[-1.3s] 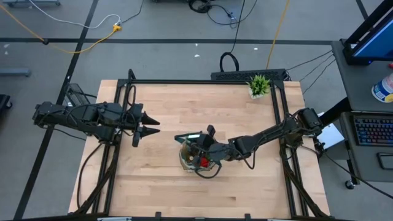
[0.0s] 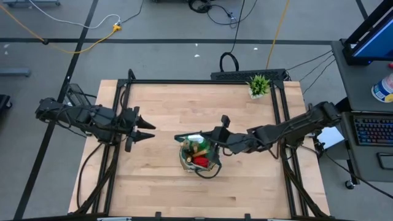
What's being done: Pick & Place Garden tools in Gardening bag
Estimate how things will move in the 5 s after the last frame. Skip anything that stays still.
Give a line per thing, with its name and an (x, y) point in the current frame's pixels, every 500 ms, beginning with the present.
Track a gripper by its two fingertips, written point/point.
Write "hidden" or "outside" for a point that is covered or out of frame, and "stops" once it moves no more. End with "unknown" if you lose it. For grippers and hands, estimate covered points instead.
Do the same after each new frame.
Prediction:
robot's left gripper: (157, 128)/(156, 135) (156, 128)/(155, 135) (157, 123)/(156, 130) (150, 119)/(150, 125) (150, 123)/(151, 129) (148, 122)/(148, 128) (148, 125)/(147, 131) (154, 129)/(153, 135) stops
robot's right gripper: (200, 134)/(200, 134) (207, 140)/(207, 140) (226, 132)/(226, 132) (240, 129)/(240, 128) (241, 134)/(241, 134) (242, 140)/(242, 140) (247, 141)/(247, 141) (245, 142)/(245, 142) stops

